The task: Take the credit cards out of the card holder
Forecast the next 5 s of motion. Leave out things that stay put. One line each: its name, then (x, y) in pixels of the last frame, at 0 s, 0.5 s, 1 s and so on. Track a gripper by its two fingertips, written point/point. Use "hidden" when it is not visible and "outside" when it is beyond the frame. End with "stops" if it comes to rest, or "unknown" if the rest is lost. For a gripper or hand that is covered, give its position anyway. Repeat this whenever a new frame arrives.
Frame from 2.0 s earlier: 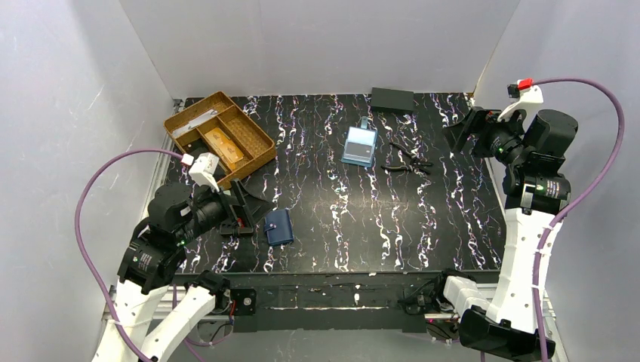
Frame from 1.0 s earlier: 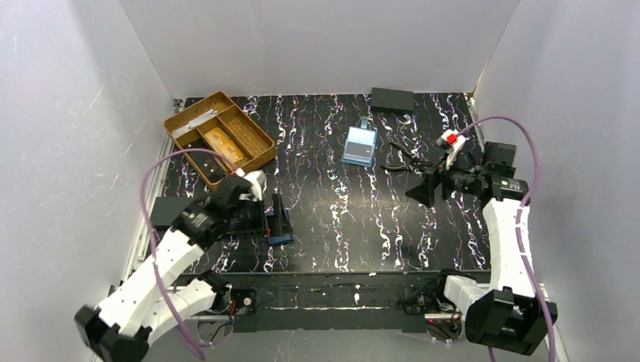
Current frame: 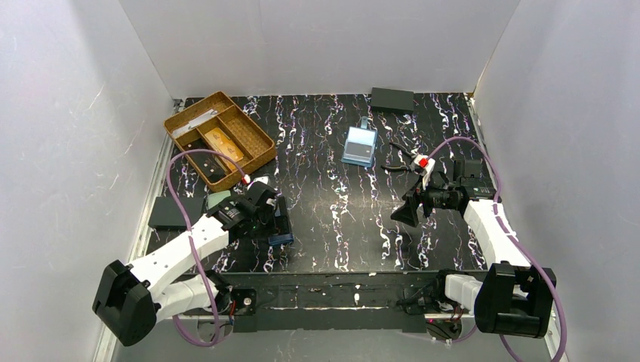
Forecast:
dark blue card holder: (279, 227) (279, 227) (280, 227) (286, 227) (311, 229) (343, 227) (351, 226) stops
robot's left gripper: (262, 233)/(288, 229) (257, 222)/(281, 218) (262, 223)/(281, 220) (275, 220)/(278, 220) (297, 221)/(298, 221) (336, 218)/(337, 218) (326, 216)/(340, 211) (313, 216)/(343, 214) (325, 216)/(354, 217) (326, 218)/(347, 220) (326, 221)/(336, 222)

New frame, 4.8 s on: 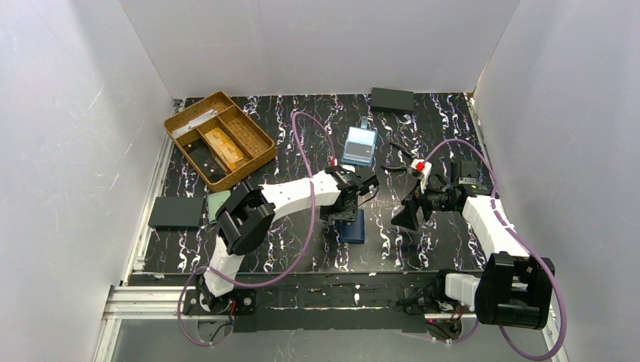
dark blue card holder: (351, 226) (348, 226) (342, 223) (332, 209) (322, 211) (309, 207) (305, 205) stops
robot's left gripper: (327, 219)/(343, 220) (323, 226)/(327, 226) (322, 225)/(324, 225) (327, 190)/(328, 190) (327, 213)/(328, 212) (289, 202)/(290, 202) (260, 208)/(271, 205) (290, 185)/(304, 182) (333, 221)/(348, 223) (319, 214)/(333, 215) (296, 200)/(314, 199)

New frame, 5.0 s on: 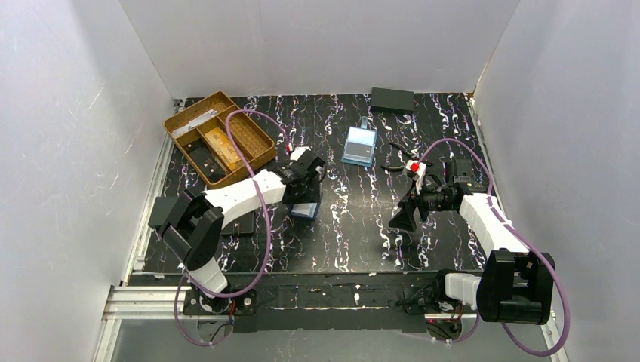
dark blue card holder: (305, 204) (303, 205) (302, 204) (304, 205) (306, 209) (306, 215) (300, 223) (293, 222) (289, 224) stops
gold credit card: hidden hidden hidden hidden (309, 209) (308, 215) (302, 224) (297, 222) stops
robot's left gripper: (294, 199)/(311, 199) (286, 205)/(310, 205) (291, 206)/(309, 206) (300, 205)/(305, 204) (303, 215)/(304, 215) (308, 218)/(309, 218) (293, 225)/(294, 225) (285, 224)/(285, 224) (267, 234)/(268, 233) (263, 239)/(265, 238) (260, 233)/(271, 226)
robot's right gripper: (388, 223)/(397, 206) (374, 226)/(380, 206) (348, 215)/(355, 200) (335, 210)/(344, 197) (332, 210)/(342, 199) (329, 216)/(338, 206) (313, 217)/(315, 215) (298, 225)/(299, 224) (297, 224)/(299, 223) (283, 234)/(285, 232) (283, 232)/(284, 230)

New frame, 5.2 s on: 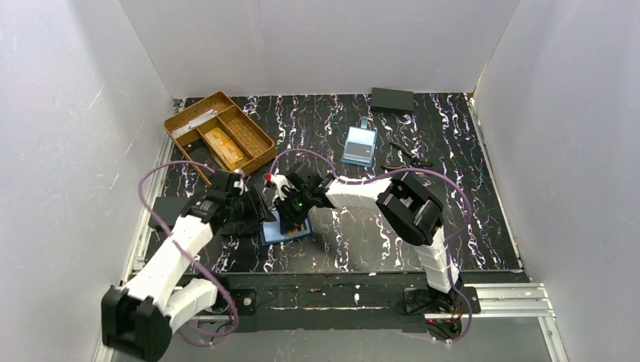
robot's left gripper: (263, 226)/(275, 219) (283, 228)/(285, 226) (281, 233)/(282, 232) stops
robot's right gripper: (283, 232)/(284, 230) (285, 233)/(286, 231) (290, 234)/(292, 230) (302, 216)/(306, 208) (300, 220)/(306, 214) (299, 220)/(305, 214) (296, 221)/(305, 213) (294, 222)/(302, 215) (293, 225)/(300, 219) (289, 224)/(294, 221) (291, 223)/(294, 221)

